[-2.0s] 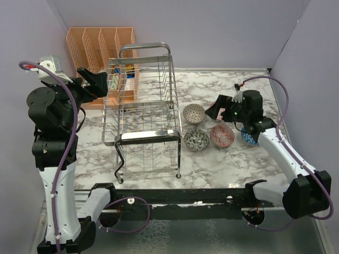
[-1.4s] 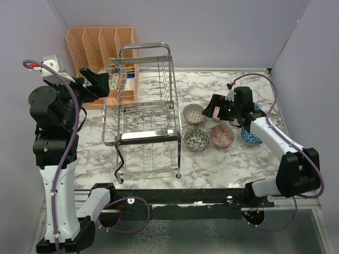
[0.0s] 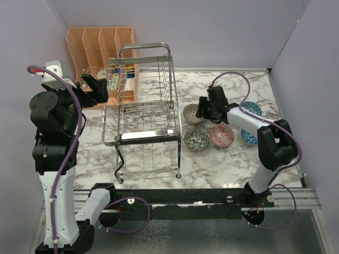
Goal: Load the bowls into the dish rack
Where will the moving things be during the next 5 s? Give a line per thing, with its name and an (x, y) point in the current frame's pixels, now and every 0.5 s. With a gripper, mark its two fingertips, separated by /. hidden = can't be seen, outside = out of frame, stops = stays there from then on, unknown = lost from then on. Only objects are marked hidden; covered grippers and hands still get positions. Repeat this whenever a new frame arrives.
brown lattice-patterned bowl: (194, 114) (192, 115) (189, 116) (181, 121) (172, 135) (173, 135) (174, 143) (169, 149) (163, 146) (163, 147) (163, 142)
robot's left gripper: (80, 81)/(105, 77) (78, 83)/(103, 79) (76, 84)/(101, 79) (76, 85)/(101, 80) (76, 85)/(100, 80) (75, 86)/(100, 81) stops
robot's right gripper: (197, 115)/(206, 116) (200, 117)/(203, 118) (201, 114)/(201, 114) (191, 116)/(191, 116) (183, 125)/(183, 125) (185, 126)/(185, 126) (185, 135)/(185, 135) (177, 138)/(177, 138) (171, 136)/(171, 136) (172, 136)/(172, 136) (173, 131)/(173, 131)

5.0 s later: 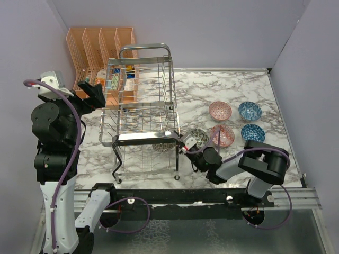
brown lattice-patterned bowl: (163, 142) (155, 120) (151, 117) (142, 116) (137, 113) (136, 107) (138, 102) (135, 109) (134, 111) (134, 109) (134, 108)
robot's right gripper: (173, 131)/(173, 131) (165, 111)/(165, 111) (156, 109)/(156, 109) (147, 107)/(147, 107) (143, 103)/(143, 103) (142, 99)/(142, 99) (143, 95)/(143, 95) (138, 101)/(138, 101) (135, 106)/(136, 105) (134, 108)/(136, 105) (136, 105)/(137, 103)

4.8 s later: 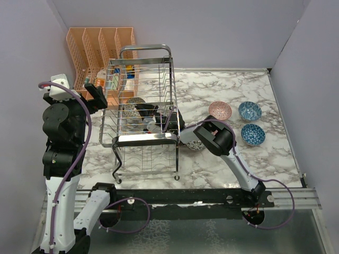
brown lattice-patterned bowl: (134, 108) (134, 108) (135, 108) (136, 108) (136, 108) (136, 108) (136, 108) (136, 108) (136, 109) (135, 112) (138, 114)
robot's left gripper: (75, 91)/(100, 85) (75, 91)/(99, 85) (75, 95)/(99, 88) (74, 95)/(98, 88) (74, 95)/(98, 88) (74, 96)/(98, 88) stops
robot's right gripper: (135, 107)/(135, 106) (137, 103)/(139, 100) (138, 105)/(141, 100) (140, 104)/(144, 98) (145, 106)/(149, 101) (145, 108)/(150, 104) (144, 109)/(149, 105) (144, 112)/(147, 110) (144, 112)/(147, 110) (145, 111)/(145, 111) (148, 111)/(148, 111)

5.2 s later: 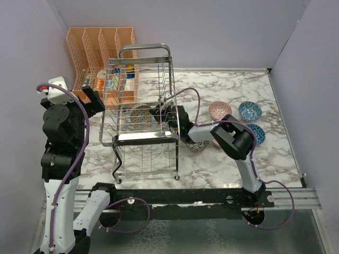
brown lattice-patterned bowl: (141, 114) (133, 108) (134, 108) (132, 111) (132, 115) stops
robot's right gripper: (150, 110)/(150, 110) (143, 102)/(143, 102) (144, 102)/(144, 102) (139, 106)/(139, 106) (138, 111)/(139, 110) (138, 111)/(142, 106) (135, 117)/(140, 108) (136, 119)/(141, 109) (140, 114)/(146, 104) (140, 121)/(145, 110) (148, 131)/(153, 120)

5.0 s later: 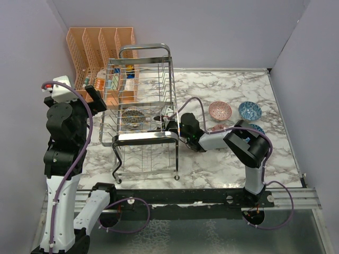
dark leaf-patterned bowl: (197, 140) (197, 140) (197, 140) (197, 140) (197, 140) (193, 139) (192, 139) (188, 125) (169, 112) (155, 111) (144, 114)
robot's right gripper: (148, 131)/(153, 120) (161, 123)/(169, 116) (189, 135)/(200, 134) (199, 148)/(210, 150) (200, 146)/(208, 149) (200, 145)/(203, 146) (202, 142)/(202, 142) (201, 122)/(201, 122) (177, 105)/(177, 105) (162, 104)/(162, 104) (150, 112)/(150, 112)

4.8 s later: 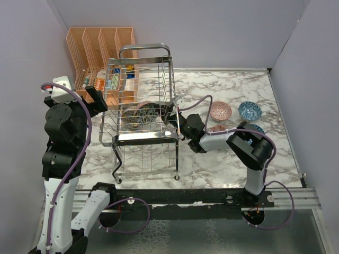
dark leaf-patterned bowl: (146, 112) (140, 118) (133, 124) (131, 127) stops
robot's right gripper: (155, 106)/(155, 106) (143, 116)/(143, 116) (140, 116)/(140, 116) (136, 121)/(136, 121) (134, 123)/(136, 120) (133, 126)/(137, 119) (133, 136)/(138, 122) (134, 130)/(141, 116) (138, 129)/(147, 113) (146, 126)/(156, 111) (165, 112)/(181, 102)

